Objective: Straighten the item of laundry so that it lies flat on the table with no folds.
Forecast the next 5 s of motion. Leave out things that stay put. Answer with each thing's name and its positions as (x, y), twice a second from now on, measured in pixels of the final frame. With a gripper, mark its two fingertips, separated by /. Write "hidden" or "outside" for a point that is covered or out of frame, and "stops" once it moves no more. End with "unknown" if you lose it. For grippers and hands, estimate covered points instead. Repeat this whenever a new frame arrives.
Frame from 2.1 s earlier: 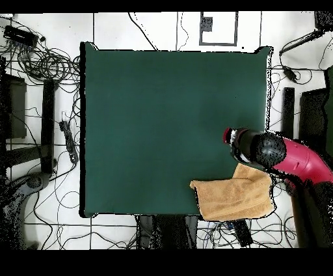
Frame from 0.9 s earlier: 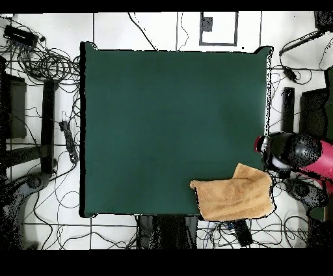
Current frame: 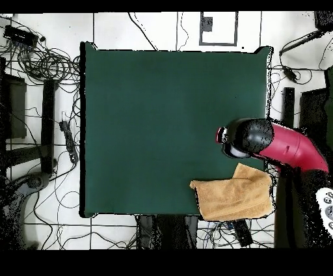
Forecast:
gripper: (229, 139)/(229, 139) (230, 143)/(230, 143) (242, 146)/(242, 146) (241, 147)/(241, 147) (236, 148)/(236, 148) (225, 143)/(235, 146) (225, 142)/(235, 145) (227, 153)/(237, 157) (223, 164)/(232, 168) (221, 169)/(230, 173) (222, 174)/(231, 178)

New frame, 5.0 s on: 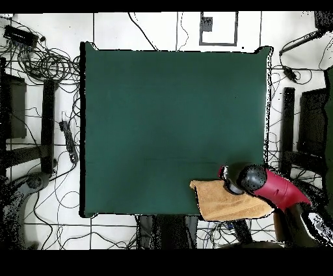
gripper: (222, 174)/(231, 178) (229, 179)/(237, 183) (231, 180)/(240, 183) (231, 180)/(240, 183) (233, 179)/(242, 182) (244, 173)/(253, 178) (239, 169)/(247, 173) (238, 168)/(246, 173) (239, 169)/(244, 171) (241, 170)/(242, 170) (241, 169)/(242, 169)

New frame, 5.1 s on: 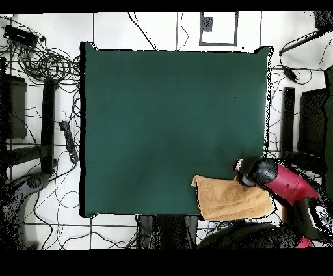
orange towel: (236, 195) (236, 195) (235, 193) (233, 189) (231, 184) (222, 174) (220, 170) (220, 166) (220, 163) (218, 158) (215, 148)
gripper: (241, 169)/(242, 169) (241, 169)/(242, 169) (240, 166)/(240, 166) (235, 155)/(235, 156) (230, 141)/(230, 141) (223, 129)/(223, 129) (220, 123)/(220, 123) (220, 119)/(220, 119) (219, 117)/(219, 117) (217, 111)/(217, 111) (210, 100)/(211, 100)

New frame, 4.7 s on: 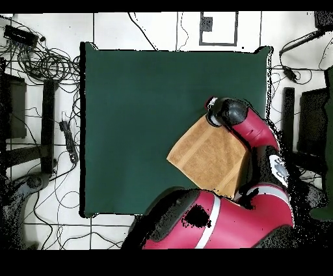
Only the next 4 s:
orange towel: (217, 156) (213, 143) (210, 134) (208, 130) stops
gripper: (214, 107)/(214, 107) (209, 98)/(209, 98) (201, 88)/(201, 88) (190, 86)/(190, 86) (183, 78)/(186, 88) (185, 78)/(187, 88) (187, 82)/(189, 92) (198, 99)/(201, 109) (225, 123)/(227, 133)

